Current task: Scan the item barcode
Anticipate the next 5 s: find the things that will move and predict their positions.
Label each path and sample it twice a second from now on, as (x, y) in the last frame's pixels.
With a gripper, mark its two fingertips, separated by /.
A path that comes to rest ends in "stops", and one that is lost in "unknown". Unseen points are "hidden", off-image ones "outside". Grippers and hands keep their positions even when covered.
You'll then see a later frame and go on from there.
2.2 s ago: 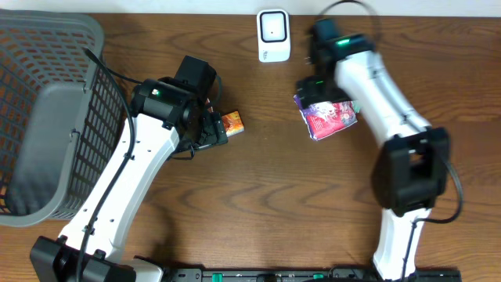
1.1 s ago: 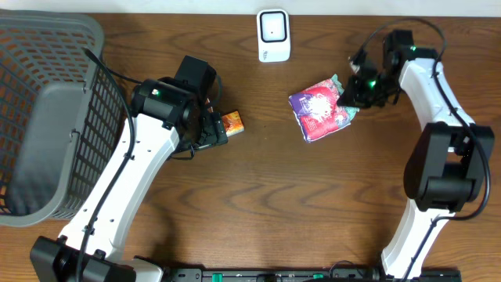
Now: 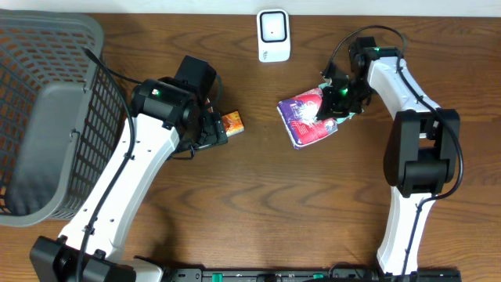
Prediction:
pink and purple pack: (308, 118) (302, 103) (308, 106) (314, 116) (309, 120) (288, 132) (274, 139) (275, 140) (307, 110) (324, 109) (326, 115)
right gripper: (317, 117)/(322, 118) (310, 104)/(316, 106) (299, 112)/(307, 113) (298, 116)/(313, 116) (315, 91)/(341, 92) (296, 107)/(321, 109) (285, 115)/(313, 118) (288, 135)/(298, 138) (313, 110)/(318, 111) (313, 110)/(321, 110) (314, 104)/(329, 104)

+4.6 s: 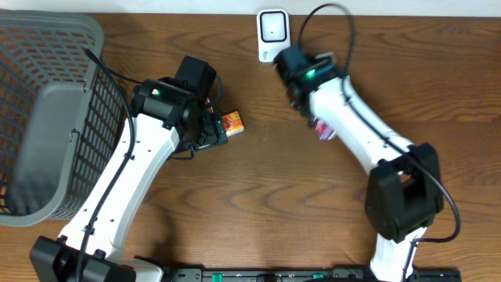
pink and purple pack: (325, 114) (326, 115) (325, 117) (312, 120) (285, 132) (283, 132) (276, 119) (272, 64) (304, 26) (375, 37) (446, 47)
right gripper: (309, 116)/(317, 114) (315, 102)/(332, 102) (319, 94)/(341, 96) (311, 110)/(326, 113) (289, 111)/(313, 110) (291, 127)/(302, 128) (288, 123)/(291, 126) (283, 72)/(286, 76) (310, 37)/(314, 42) (380, 47)/(383, 52) (449, 56)/(453, 61)

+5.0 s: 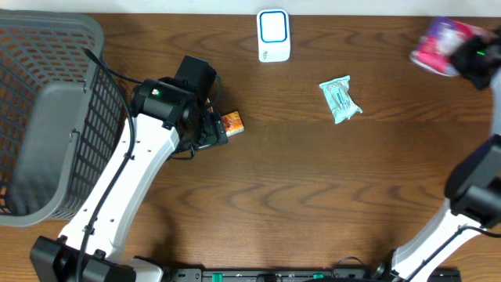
pink and purple pack: (446, 47) (472, 81) (483, 94) stops
teal wipes packet: (340, 99) (340, 99) (340, 99) (340, 99) (333, 95) (321, 88) (310, 83) (300, 82) (312, 106) (323, 125) (323, 129)
right gripper: (449, 56)/(453, 61) (469, 75)/(475, 82) (438, 80)/(452, 94) (368, 80)/(389, 93) (331, 82)/(348, 89) (317, 82)/(326, 86) (304, 81)/(306, 84) (293, 80)/(296, 83) (307, 106)/(310, 109) (317, 125)/(322, 125) (313, 121)/(322, 120)

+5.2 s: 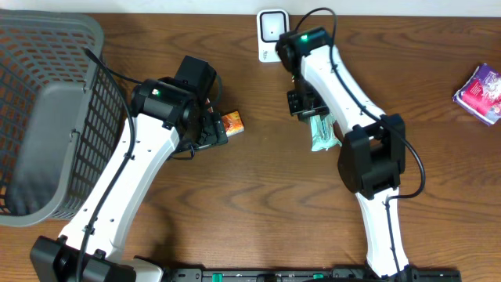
teal wipes packet: (323, 130) (326, 129) (313, 132) (314, 131) (314, 131) (316, 131) (320, 132) (326, 132) (327, 129) (299, 117) (311, 124)
right gripper: (311, 120)/(322, 118) (321, 118)/(331, 118) (314, 128)/(328, 132) (315, 108)/(336, 108) (299, 118)/(322, 114) (293, 131)/(315, 125) (297, 140)/(317, 133) (308, 139)/(320, 134) (315, 129)/(322, 128) (294, 115)/(299, 117) (314, 117)/(324, 123)

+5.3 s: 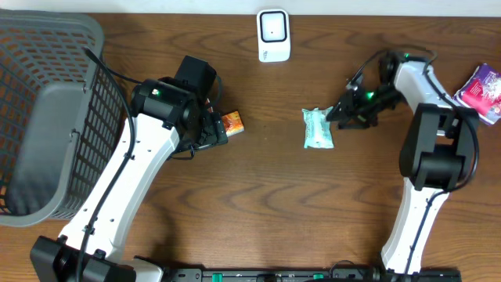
right gripper: (326, 118)/(340, 127) (324, 122)/(336, 127) (317, 130)/(325, 131) (321, 117)/(337, 119) (316, 117)/(342, 120) (308, 132)/(333, 136) (316, 118)/(344, 123) (320, 107)/(351, 109) (295, 129)/(322, 123) (297, 136)/(320, 128) (300, 142)/(318, 133)

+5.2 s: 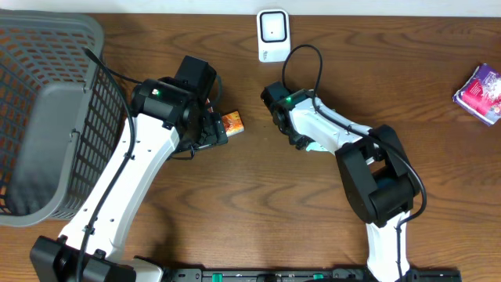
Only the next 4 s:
teal wipes packet: (319, 130) (296, 115) (307, 122) (318, 134) (317, 135) (312, 123) (297, 81) (277, 24) (273, 24)
right gripper: (301, 145)/(317, 136) (290, 115)/(294, 117) (306, 120)/(311, 126) (325, 127)/(339, 137) (319, 126)/(341, 136) (306, 123)/(319, 128) (293, 83)/(297, 85) (272, 27)/(275, 31) (268, 27)/(271, 31)

